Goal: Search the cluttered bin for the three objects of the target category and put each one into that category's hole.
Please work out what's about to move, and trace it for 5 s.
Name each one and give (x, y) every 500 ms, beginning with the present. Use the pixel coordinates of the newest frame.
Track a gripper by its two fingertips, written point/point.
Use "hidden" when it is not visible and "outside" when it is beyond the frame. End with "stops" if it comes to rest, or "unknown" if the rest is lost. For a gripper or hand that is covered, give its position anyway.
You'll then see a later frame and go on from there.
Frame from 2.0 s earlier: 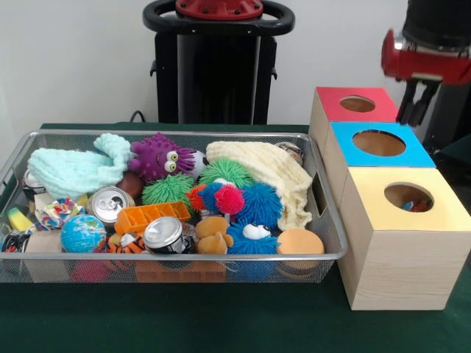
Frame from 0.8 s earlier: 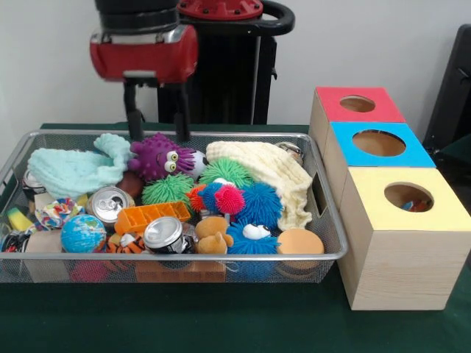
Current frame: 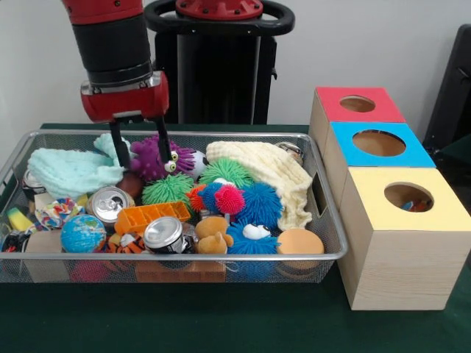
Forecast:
multicolored fabric scrunchie: (57, 214) (57, 214) (57, 214) (56, 214) (57, 214) (57, 215) (70, 225) (75, 231) (74, 234) (71, 226) (85, 170)
light blue knitted cloth: (81, 168) (81, 168) (81, 168) (81, 168) (81, 168) (82, 170) (79, 177) stops
small globe ball: (83, 235) (83, 235) (83, 235) (83, 235) (83, 235) (83, 235) (92, 239) (97, 241) (98, 241) (102, 235) (97, 227)
silver soda can: (110, 206) (110, 206) (110, 206) (110, 206) (110, 206) (110, 206) (126, 198) (130, 196) stops
gripper: (160, 163)/(130, 168) (148, 149)/(118, 155) (131, 190)/(99, 198) (126, 208)/(94, 215) (80, 178)/(49, 183) (58, 191)/(28, 196) (91, 213)/(62, 219) (101, 224)/(72, 231) (90, 232)/(71, 236) (78, 233)/(77, 233) (79, 184)/(78, 184)

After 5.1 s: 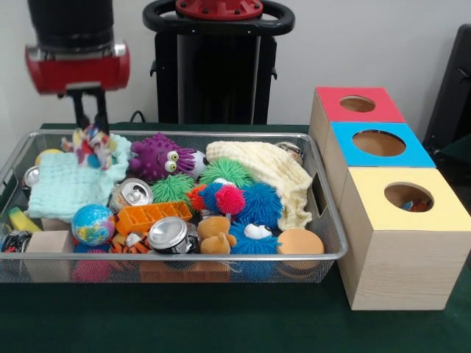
multicolored fabric scrunchie: (91, 147) (191, 74) (352, 95) (386, 157) (419, 199) (453, 196) (432, 196) (397, 187) (404, 198) (412, 201) (409, 201)
gripper: (93, 142)/(92, 142) (203, 66)/(203, 66) (355, 92)/(355, 92) (382, 157)/(381, 157) (417, 190)/(417, 190) (452, 188)/(452, 187) (429, 189)/(428, 188) (396, 180)/(395, 180) (399, 196)/(399, 196) (408, 202)/(407, 202) (411, 205)/(389, 200)

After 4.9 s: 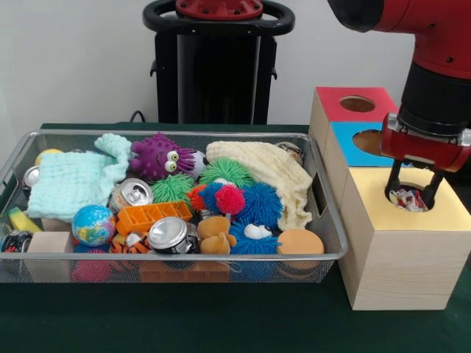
multicolored fabric scrunchie: (408, 201) (409, 200) (408, 202) (410, 202) (412, 204) (414, 198) (419, 197) (423, 195) (426, 197) (433, 205) (429, 198)
gripper: (410, 205)/(389, 199) (411, 202)/(390, 197) (405, 204)/(395, 201) (415, 208)/(388, 199) (405, 204)/(404, 203) (411, 192)/(410, 191) (422, 190)/(416, 188) (445, 193)/(411, 183) (452, 195)/(421, 186) (440, 202)/(440, 202) (436, 192)/(436, 192)

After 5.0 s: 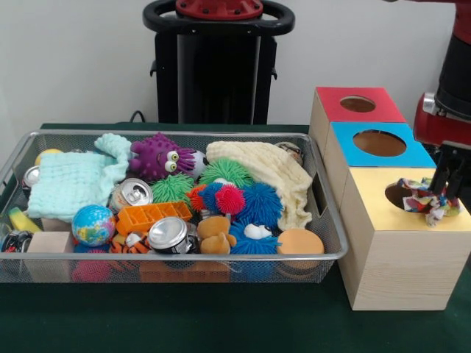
multicolored fabric scrunchie: (431, 200) (413, 182) (401, 198) (407, 197) (407, 191) (409, 189) (406, 206) (406, 203) (411, 196) (405, 199) (407, 198)
gripper: (437, 194)/(437, 194) (419, 170)/(419, 170) (407, 206)/(407, 206) (417, 208)/(417, 208) (414, 198)/(414, 198) (403, 207)/(403, 207) (391, 226)/(391, 226) (386, 221)/(386, 221) (394, 194)/(394, 194) (392, 222)/(385, 220) (403, 224)/(382, 217)

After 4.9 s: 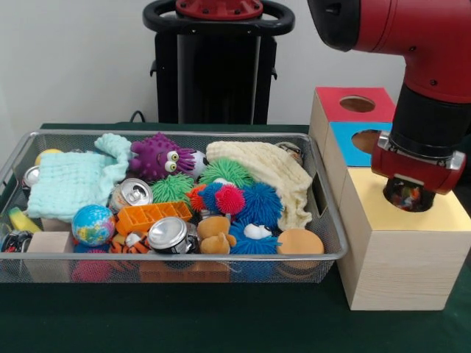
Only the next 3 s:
gripper: (402, 226)/(381, 219) (410, 209)/(385, 200) (412, 205)/(386, 196) (409, 177)/(402, 174) (405, 154)/(405, 154) (351, 73)/(351, 73) (261, 35)/(261, 35)

